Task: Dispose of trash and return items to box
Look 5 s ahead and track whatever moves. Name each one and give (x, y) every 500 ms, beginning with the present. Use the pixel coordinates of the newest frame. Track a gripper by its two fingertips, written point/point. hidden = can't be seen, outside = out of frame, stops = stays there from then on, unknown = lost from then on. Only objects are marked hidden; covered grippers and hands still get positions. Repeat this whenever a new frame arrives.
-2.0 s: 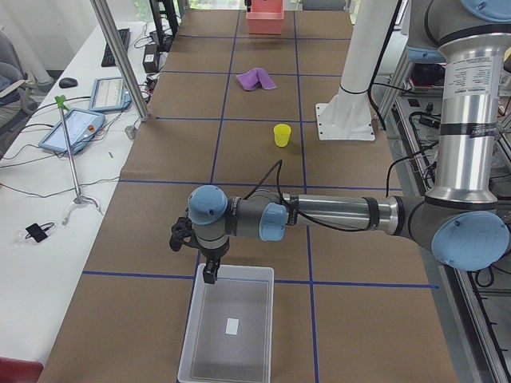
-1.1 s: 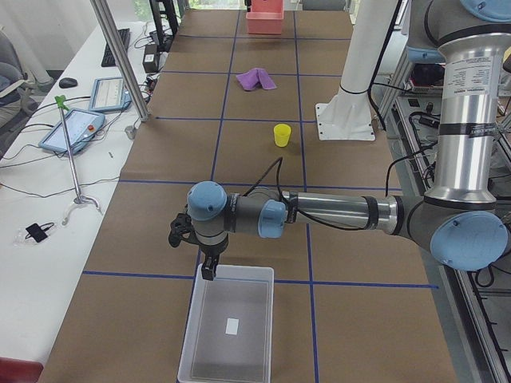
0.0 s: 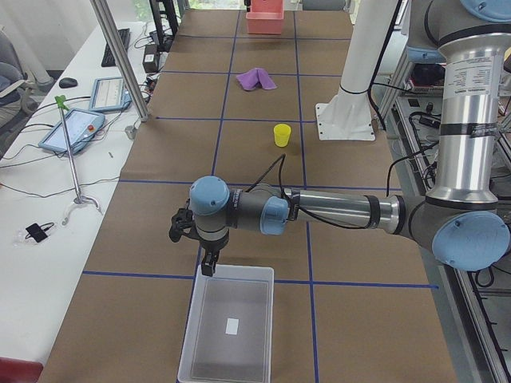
robot's left gripper: (212, 271)/(220, 244) (210, 269)/(219, 241) (209, 261)/(218, 234) (220, 244)/(228, 219) (239, 231)/(247, 209) (252, 226)/(260, 207) (260, 223)/(268, 206) (261, 226)/(269, 212) (264, 225)/(271, 212) (268, 220)/(271, 216) (270, 214)/(270, 213)

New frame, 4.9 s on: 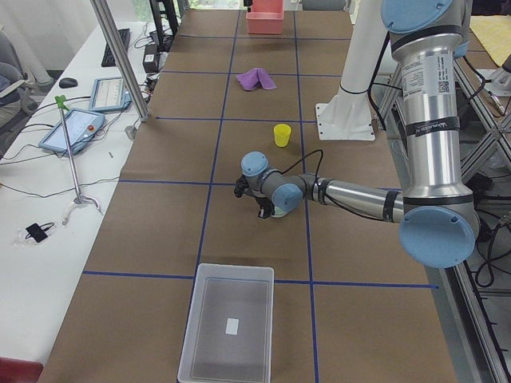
pale green bowl: (277, 205) (261, 211) (237, 260) (210, 313) hidden hidden (221, 356) stops
robot's left gripper: (272, 215)/(272, 214) (256, 221)/(256, 220) (213, 261)/(213, 260) (197, 330)/(197, 329) (210, 356)/(210, 355) (217, 364)/(217, 363) (208, 361)/(211, 351) (188, 308)/(192, 292) (224, 215)/(225, 204) (259, 159)/(258, 150) (272, 140)/(272, 132)

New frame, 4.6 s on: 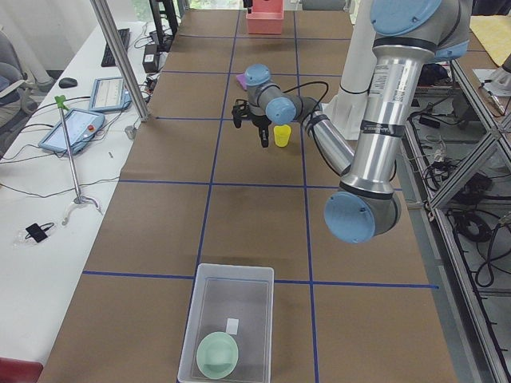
yellow cup: (282, 135) (282, 135) (282, 135) (281, 134) (279, 134) (277, 131) (269, 131) (245, 182) (224, 234) (216, 285) (221, 289)
robot's left gripper: (264, 149)/(263, 141) (273, 139)/(273, 131) (276, 140)/(276, 131) (280, 140)/(280, 132) (279, 141)/(278, 134) (278, 135)/(278, 135) (271, 131)/(271, 130) (247, 167)/(247, 167) (216, 243)/(216, 242) (207, 294)/(208, 294) (212, 311)/(213, 311)

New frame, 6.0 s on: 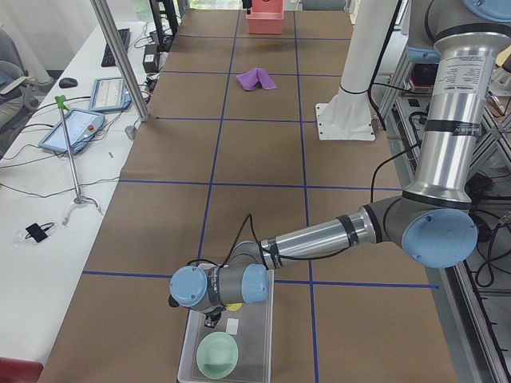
purple cloth: (255, 79) (255, 79) (255, 79) (255, 79) (255, 79) (255, 79) (255, 79) (255, 79) (254, 79) (252, 58) (258, 41)
robot's left gripper: (224, 308)/(224, 308) (225, 307)/(225, 306) (219, 311)/(225, 295) (206, 280)/(211, 260) (207, 233)/(209, 214) (212, 225)/(213, 207) (213, 225)/(215, 208) (215, 226)/(217, 208) stops
robot's right gripper: (249, 17)/(245, 11) (249, 17)/(245, 12) (249, 17)/(245, 12) (246, 20)/(244, 14) (245, 42)/(244, 35) (248, 65)/(251, 59) (249, 75)/(253, 68) (252, 79)/(255, 73) (253, 75)/(253, 75) (248, 51)/(248, 51) (251, 14)/(251, 14)

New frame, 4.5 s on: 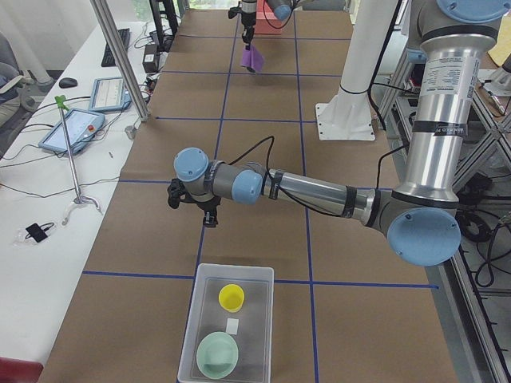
purple cloth: (252, 59) (258, 42) (264, 25) (270, 8) (271, 9) (271, 12) stops
robot's left gripper: (215, 224)/(217, 206) (218, 225)/(220, 207) (218, 224)/(220, 207) (218, 224)/(220, 207) (218, 224)/(220, 207) (218, 225)/(220, 207) (214, 229)/(218, 211) (208, 229)/(214, 207) (213, 238)/(220, 214) (218, 243)/(225, 219) (213, 244)/(220, 219)
robot's right gripper: (248, 53)/(248, 52) (251, 16)/(251, 16) outside outside (272, 2)/(271, 2) (265, 3)/outside (249, 11)/(248, 4) (244, 23)/(244, 17) (249, 19)/(247, 12) (250, 14)/(248, 7) (250, 14)/(248, 7)

